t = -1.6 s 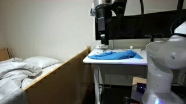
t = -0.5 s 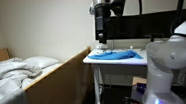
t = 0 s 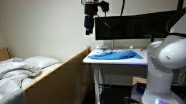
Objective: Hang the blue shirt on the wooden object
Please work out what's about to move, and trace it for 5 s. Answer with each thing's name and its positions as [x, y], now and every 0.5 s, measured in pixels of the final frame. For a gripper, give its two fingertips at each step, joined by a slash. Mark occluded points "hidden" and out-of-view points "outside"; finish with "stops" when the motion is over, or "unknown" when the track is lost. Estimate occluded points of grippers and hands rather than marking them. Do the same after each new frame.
gripper: [91, 34]/[88, 35] [83, 32]/[78, 34] [77, 31]/[69, 32] [81, 30]/[73, 31] [88, 29]/[80, 29] [94, 27]/[87, 27] [95, 30]/[88, 29] [94, 29]/[87, 28] [94, 34]/[86, 33] [98, 43]/[90, 42] [102, 48]/[94, 48]

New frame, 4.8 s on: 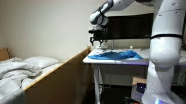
blue shirt: [116, 55] [116, 55] [116, 55] [116, 55] [116, 55] [115, 55] [114, 55] [110, 55] [105, 54] [99, 52] [93, 50]
gripper: [100, 46]/[93, 46] [102, 50]/[95, 50] [102, 53]/[96, 52] [101, 54]/[95, 53] [100, 57]/[94, 56] [99, 58]/[95, 57] [97, 58]/[96, 58] [94, 56]/[93, 56] [90, 50]/[90, 50] [87, 43]/[87, 42] [84, 36]/[84, 36]

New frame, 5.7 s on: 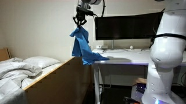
blue shirt: [84, 48] [74, 47] [66, 50] [67, 56] [67, 60] [68, 63] [70, 67] [73, 68] stops
gripper: [79, 29]/[78, 29] [70, 26]/[69, 26] [60, 29]/[59, 29] [57, 37]/[56, 37] [54, 47]/[53, 48] [52, 58]/[51, 58] [55, 57]/[49, 59] [56, 50]/[46, 53] [56, 45]/[45, 46] [59, 37]/[48, 38] [62, 32]/[51, 33]

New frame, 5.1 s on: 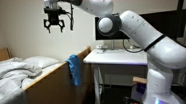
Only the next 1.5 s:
gripper: [62, 32]/[51, 33] [63, 32]/[52, 33] [69, 29]/[58, 30] [69, 30]/[58, 30]

